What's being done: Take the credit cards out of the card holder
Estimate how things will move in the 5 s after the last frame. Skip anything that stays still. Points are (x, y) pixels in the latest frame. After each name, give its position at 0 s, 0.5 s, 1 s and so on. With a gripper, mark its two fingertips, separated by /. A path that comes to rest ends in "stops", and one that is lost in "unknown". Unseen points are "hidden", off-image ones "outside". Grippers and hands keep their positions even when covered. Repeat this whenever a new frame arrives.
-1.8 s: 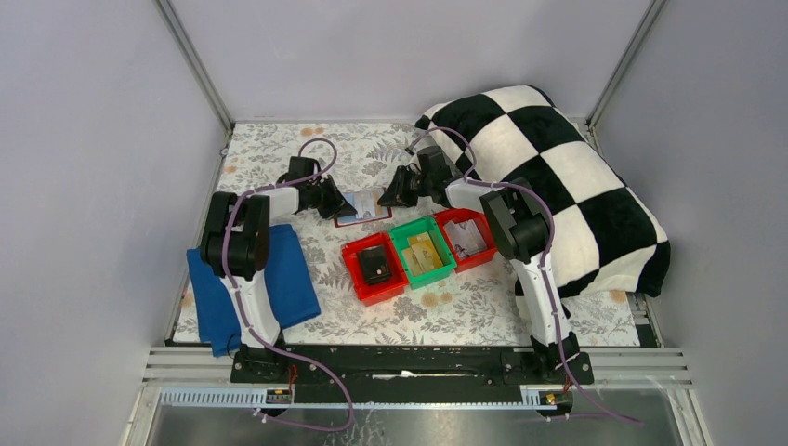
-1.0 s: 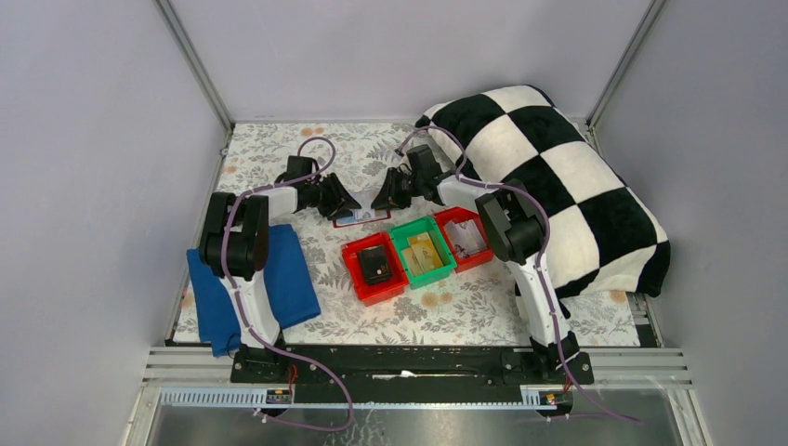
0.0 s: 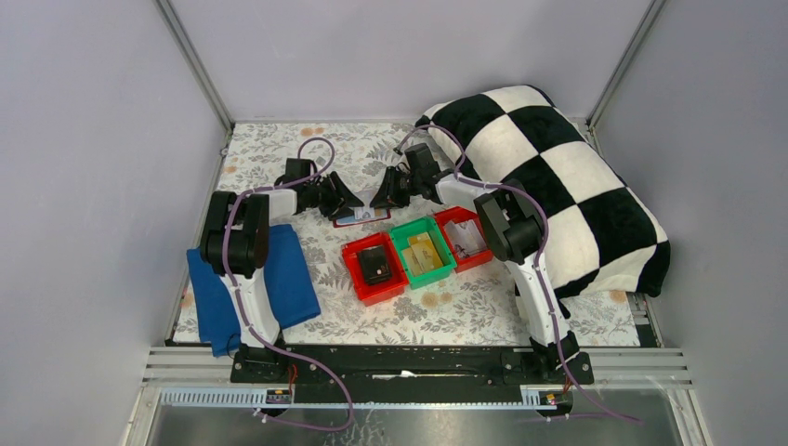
silver credit card: (364, 206) (364, 206) (363, 207) (356, 209) (351, 213) stops
robot's left gripper: (354, 212)/(362, 204) (356, 211)/(357, 210) (354, 211)/(354, 211) (347, 211)/(347, 211) (341, 216)/(341, 216) (341, 219)/(341, 219) (342, 217)/(342, 217) (342, 215)/(342, 215) (343, 213)/(343, 213) (342, 215)/(342, 215) (341, 220)/(341, 220)
robot's right gripper: (371, 206)/(374, 207) (371, 206)/(374, 207) (371, 206)/(374, 207) (371, 207)/(373, 208) (371, 207)/(374, 208) (371, 208)/(374, 209) (367, 210)/(379, 214) (358, 218)/(368, 224) (350, 219)/(358, 224) stops

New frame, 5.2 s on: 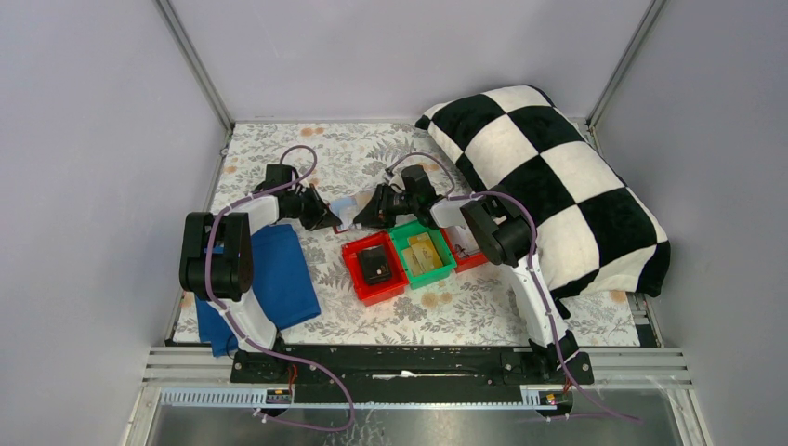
silver credit card: (350, 217) (350, 218) (356, 212) (434, 180) (466, 214) (463, 232) stops
robot's left gripper: (341, 222)/(341, 222) (339, 224)/(340, 223) (328, 215)/(336, 209) (326, 204)/(336, 197) (342, 200)/(352, 195) (346, 202)/(356, 198) (344, 201)/(354, 198) (338, 197)/(355, 191) (343, 216)/(366, 204) (341, 219)/(361, 206) (337, 217)/(356, 203)
robot's right gripper: (354, 222)/(356, 224) (354, 222)/(354, 222) (359, 216)/(359, 216) (433, 183)/(433, 183) (476, 227)/(476, 227) (466, 239)/(466, 239) (463, 230)/(478, 228) (433, 193)/(446, 194) (382, 191)/(392, 194) (372, 197)/(382, 200) (367, 202)/(377, 205)

